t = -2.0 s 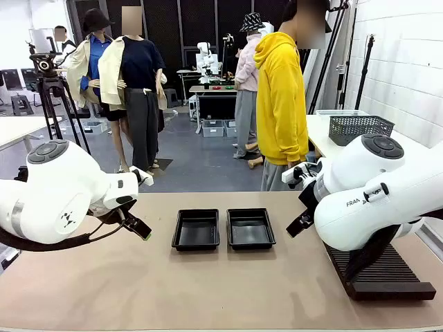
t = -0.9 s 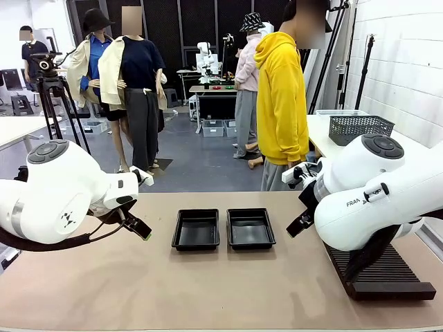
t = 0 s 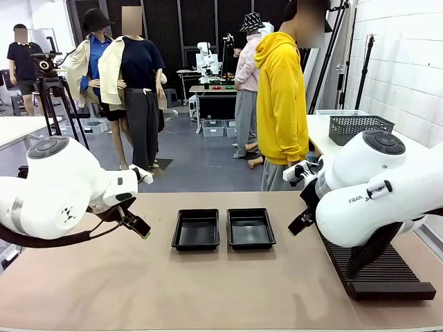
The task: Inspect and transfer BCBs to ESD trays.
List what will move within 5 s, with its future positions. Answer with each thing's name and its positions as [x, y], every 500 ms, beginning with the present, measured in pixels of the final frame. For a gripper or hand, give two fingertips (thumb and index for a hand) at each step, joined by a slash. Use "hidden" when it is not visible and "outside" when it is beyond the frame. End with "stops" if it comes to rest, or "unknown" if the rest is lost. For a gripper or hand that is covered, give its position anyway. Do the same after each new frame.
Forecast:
green circuit board: hidden hidden hidden hidden hidden hidden [354, 114] [330, 103] [316, 109] [317, 112] [337, 109]
hand on the left: [299, 172]/[296, 178] [301, 170]/[297, 175] [304, 164]/[300, 170] [320, 141]/[318, 146] [347, 117]/[349, 120] [357, 127]/[362, 130] [356, 117]/[362, 116] [331, 103]/[337, 103] [310, 110]/[314, 114] [313, 112]/[319, 116] [328, 110]/[334, 113]
hand on the right: outside outside outside outside outside outside outside [327, 100]/[330, 105] [318, 106]/[318, 111] [322, 112]/[321, 117] [322, 124]/[320, 131]
robot's left gripper: [147, 236]/[125, 223] [136, 203]/[115, 198] [119, 162]/[104, 173] [72, 149]/[68, 170] [43, 132]/[45, 156] [41, 131]/[44, 155] [39, 133]/[43, 157] [40, 133]/[43, 157] [40, 133]/[43, 157] [40, 133]/[43, 157] [35, 135]/[41, 161]
robot's right gripper: [314, 218]/[292, 233] [325, 196]/[302, 207] [340, 172]/[316, 167] [386, 162]/[373, 144] [418, 180]/[424, 159] [424, 178]/[435, 156] stops

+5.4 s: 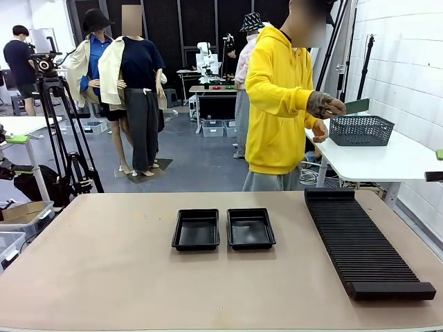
green circuit board: [352, 107] [350, 163] [348, 210] [351, 217] [354, 224] stops
hand on the left: [341, 109]/[345, 111] [337, 161]/[343, 164] [335, 204]/[342, 208] [339, 211]/[347, 219] [343, 217]/[352, 229] [342, 175]/[351, 180] [328, 144]/[334, 144] [319, 136]/[321, 142] [346, 115]/[350, 118] [355, 127]/[360, 130] [359, 128]/[364, 131]
hand on the right: [323, 133]/[319, 141] [314, 137]/[313, 143] [308, 139]/[307, 145] outside outside outside [311, 124]/[312, 128] [315, 122]/[312, 127] [316, 123]/[312, 128] [318, 121]/[316, 127] [320, 120]/[317, 125]
robot's right gripper: [426, 177]/[436, 156] [426, 177]/[436, 156] [426, 177]/[436, 156] [426, 177]/[436, 156] [426, 177]/[436, 156] [426, 177]/[436, 156] [426, 177]/[436, 156] [426, 177]/[436, 156] [420, 174]/[429, 154] [400, 170]/[398, 157] [392, 186]/[391, 186]

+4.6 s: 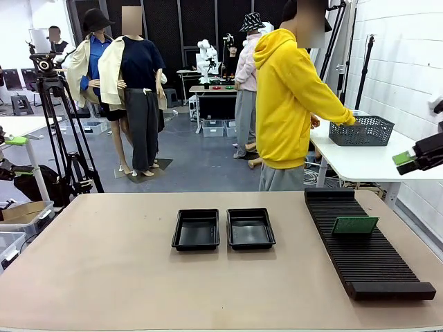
green circuit board: hidden hidden hidden hidden hidden [352, 120] [341, 172] [340, 187] [338, 203] stops
hand on the left: [357, 129]/[362, 132] [361, 127]/[366, 129] [368, 120]/[373, 122] [372, 95]/[376, 97] [363, 92]/[366, 98] [351, 114]/[353, 122] [341, 157]/[348, 165] [340, 176]/[346, 184] [338, 196]/[345, 203] [336, 176]/[343, 183] [303, 158]/[304, 163]
hand on the right: [319, 121]/[316, 127] [321, 119]/[317, 125] [323, 116]/[318, 121] outside [356, 101]/[357, 106] [344, 113]/[343, 120] [320, 127]/[320, 136] [318, 130]/[317, 138] [315, 133]/[313, 140] [314, 128]/[312, 135] [316, 120]/[314, 127]
robot's right gripper: [398, 172]/[394, 162] [391, 189]/[392, 193] [381, 185]/[385, 199] [373, 182]/[383, 198] [365, 185]/[376, 201] [354, 197]/[363, 214] [352, 199]/[362, 215] [414, 177]/[431, 192] [419, 188]/[435, 203] [420, 184]/[437, 199] [420, 184]/[437, 199]

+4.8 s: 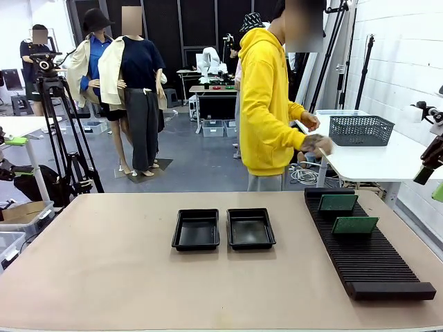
hand on the left: [326, 146]/[330, 151] [268, 175]/[265, 181] [311, 152]/[309, 160] [353, 113]/[356, 117] [360, 130]/[365, 133] [363, 119]/[369, 120] [367, 97]/[371, 101] [373, 90]/[377, 92] [374, 90]/[380, 91] [372, 93]/[378, 95] [371, 96]/[377, 99]
hand on the right: [316, 122]/[314, 130] [318, 116]/[314, 122] [318, 115]/[314, 121] [322, 103]/[324, 107] outside outside outside [360, 88]/[365, 92] stops
robot's right gripper: [420, 184]/[436, 199] [420, 184]/[437, 199] [408, 183]/[423, 199] [385, 181]/[394, 202] [368, 186]/[379, 206] [360, 187]/[373, 207] [351, 198]/[363, 217] [349, 207]/[361, 225] [350, 212]/[362, 230] [349, 212]/[360, 229] [349, 216]/[358, 230]

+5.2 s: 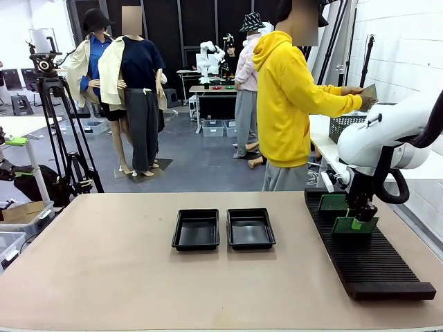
green circuit board: [355, 225] [355, 224] [354, 223] [355, 222] [356, 216] [356, 199] [341, 193] [316, 190] [278, 184] [244, 198] [227, 203]
hand on the left: [371, 98]/[378, 100] [370, 98]/[377, 100] [370, 99]/[377, 101] [371, 95]/[377, 93] [368, 90]/[373, 85] outside outside outside outside outside outside
robot's right gripper: [350, 219]/[356, 229] [353, 224]/[354, 225] [353, 222]/[353, 223] [353, 222]/[353, 223] [353, 215]/[354, 215] [357, 198]/[358, 199] [343, 190]/[343, 190] [314, 187]/[313, 187] [276, 179]/[276, 179] [243, 190]/[243, 190] [225, 192]/[224, 191]

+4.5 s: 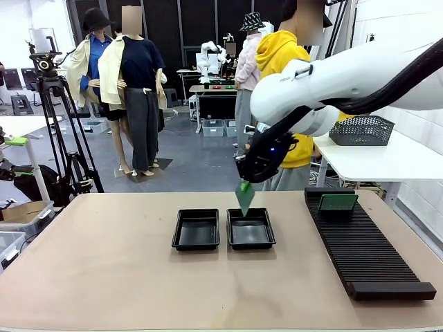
green circuit board: [244, 198] [227, 203] [210, 207] [199, 213] [195, 218] [194, 219] [194, 220] [194, 220] [194, 223] [192, 226] [193, 227]
robot's right gripper: [243, 190]/[243, 190] [225, 192]/[224, 191] [208, 198]/[207, 197] [199, 210]/[198, 210] [196, 215]/[195, 215] [195, 214]/[194, 213] [194, 214]/[194, 213] [194, 214]/[194, 213] [195, 216]/[194, 216] [193, 217]/[186, 213] [206, 213]/[185, 204]

